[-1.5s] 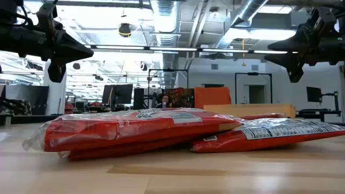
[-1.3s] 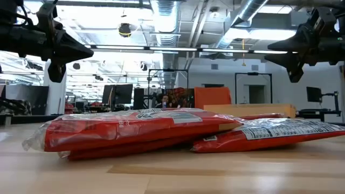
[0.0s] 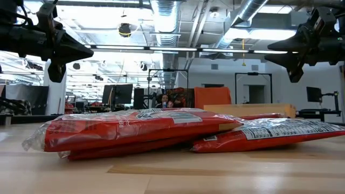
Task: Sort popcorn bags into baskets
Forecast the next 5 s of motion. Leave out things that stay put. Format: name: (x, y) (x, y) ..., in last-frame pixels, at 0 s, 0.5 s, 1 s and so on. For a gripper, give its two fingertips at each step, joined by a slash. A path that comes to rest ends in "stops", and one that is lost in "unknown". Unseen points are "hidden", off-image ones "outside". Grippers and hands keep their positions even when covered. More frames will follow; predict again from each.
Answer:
red popcorn bag: hidden hidden hidden hidden hidden hidden hidden hidden (100, 118) (118, 95) (187, 52)
robot's left gripper: (93, 53)/(93, 53) (94, 51)/(94, 51) (92, 57)/(92, 57) (91, 39)/(91, 32) (112, 33)/(116, 15) (106, 84)/(112, 72) (98, 115)/(100, 108) (92, 134)/(93, 127) (91, 130)/(91, 129) (125, 94)/(125, 94) (184, 51)/(184, 51)
robot's right gripper: (269, 50)/(266, 60) (269, 50)/(266, 61) (268, 50)/(265, 60) (268, 48)/(266, 60) (269, 40)/(266, 53) (269, 52)/(268, 65) (269, 53)/(268, 64) (269, 53)/(268, 64) (269, 54)/(268, 63) (269, 36)/(267, 45) (274, 13)/(270, 22)

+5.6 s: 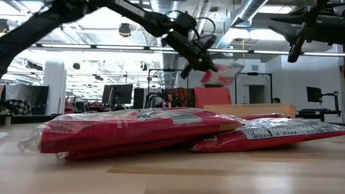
red popcorn bag: (222, 74) (225, 85) (229, 95) hidden hidden hidden hidden hidden hidden hidden hidden
red popcorn bag: (251, 120) (251, 120) (251, 120) (251, 120) (251, 120) (251, 120) (251, 120) (250, 119) (247, 119) (232, 96) (234, 78)
robot's left gripper: (218, 73)/(218, 72) (221, 91)/(221, 90) (222, 93)/(223, 93) (222, 95)/(227, 92) (221, 81)/(227, 72) (204, 28)/(207, 16) (175, 18)/(178, 4) (171, 16)/(173, 2) (170, 19)/(173, 7) (176, 35)/(183, 24) (201, 41)/(211, 28)
robot's right gripper: (271, 19)/(268, 28) (271, 20)/(268, 28) (270, 23)/(267, 31) (269, 23)/(267, 32) (267, 36)/(265, 44) (264, 55)/(265, 59) (263, 85)/(262, 92) (266, 121)/(267, 125) (265, 123)/(266, 124) (251, 87)/(251, 87) (257, 69)/(257, 69)

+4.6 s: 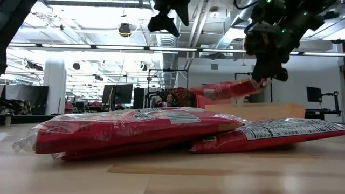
red popcorn bag: (229, 90) (235, 75) (240, 63) (242, 63) (244, 62) (253, 70) (262, 82) (258, 82) (254, 79) (250, 66) (247, 61)
robot's left gripper: (181, 36)/(188, 26) (206, 45)/(214, 32) (209, 59)/(215, 45) (226, 59)/(231, 45) (240, 61)/(241, 58) (236, 64)/(236, 64) (229, 68)/(229, 68) (229, 69)/(229, 69) (226, 74)/(232, 62) (231, 69)/(238, 50) (245, 71)/(244, 53)
robot's right gripper: (251, 82)/(251, 83) (257, 65)/(257, 65) (255, 57)/(255, 57) (252, 54)/(253, 55) (252, 54)/(252, 55) (258, 56)/(258, 58) (268, 70)/(269, 71) (267, 83)/(268, 84) (257, 60)/(257, 60) (249, 44)/(250, 45) (248, 44)/(249, 45)

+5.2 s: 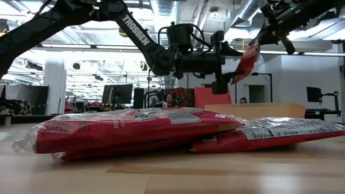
red popcorn bag: (247, 63) (246, 64) (256, 61) (246, 72) (246, 76) (255, 89) (257, 91) (258, 93) hidden hidden hidden
robot's left gripper: (244, 69)/(243, 53) (247, 61)/(247, 60) (253, 59)/(253, 59) (243, 69)/(243, 69) (242, 74)/(242, 74) (253, 86)/(253, 85) (254, 90)/(255, 89) (257, 85)/(261, 82) (249, 89)/(258, 81) (185, 63)/(190, 55) (167, 51)/(172, 40)
robot's right gripper: (249, 45)/(249, 45) (253, 54)/(254, 56) (270, 54)/(275, 58) (280, 46)/(285, 50) (280, 46)/(285, 50) (280, 47)/(285, 50) (281, 48)/(286, 51) (281, 48)/(286, 51) (281, 49)/(286, 52) (282, 61)/(287, 65) (320, 87)/(326, 93)

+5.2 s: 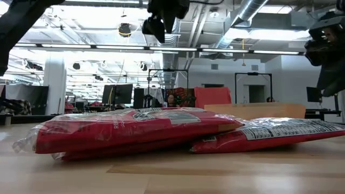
red popcorn bag: hidden hidden hidden hidden hidden hidden hidden hidden (245, 125) (244, 115) (229, 107)
robot's left gripper: (164, 43)/(170, 34) (165, 60)/(172, 48) (176, 83)/(184, 67) (194, 109)/(203, 90) (214, 117)/(226, 99) (219, 130)/(233, 112) (202, 135)/(218, 120) (213, 137)/(228, 121) (218, 133)/(219, 132) (217, 111)/(217, 111) (214, 94)/(214, 94)
robot's right gripper: (320, 90)/(327, 97) (319, 117)/(330, 127) (291, 125)/(313, 144) (270, 128)/(285, 141) (266, 128)/(281, 140) (256, 124)/(269, 135) (253, 123)/(265, 134) (244, 121)/(255, 131) (244, 122)/(255, 131) (248, 109)/(257, 118) (261, 90)/(270, 99)

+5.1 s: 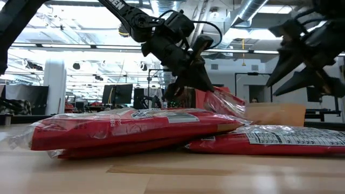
red popcorn bag: (225, 105) hidden hidden hidden hidden hidden hidden hidden (237, 65) (233, 64) (243, 83)
robot's left gripper: (214, 91)/(214, 91) (220, 67)/(220, 67) (209, 71)/(209, 70) (193, 102)/(205, 91) (187, 126)/(204, 116) (196, 136)/(213, 124) (204, 132)/(211, 127) (213, 110)/(213, 110) (231, 66)/(231, 66) (226, 65)/(226, 65) (240, 83)/(240, 83)
robot's right gripper: (266, 85)/(274, 94) (285, 85)/(293, 93) (288, 87)/(295, 95) (280, 98)/(289, 106) (270, 106)/(278, 113) (245, 114)/(254, 121) (231, 122)/(238, 130) (241, 95)/(248, 104) (278, 76)/(285, 85) (321, 78)/(329, 88) (325, 79)/(333, 89)

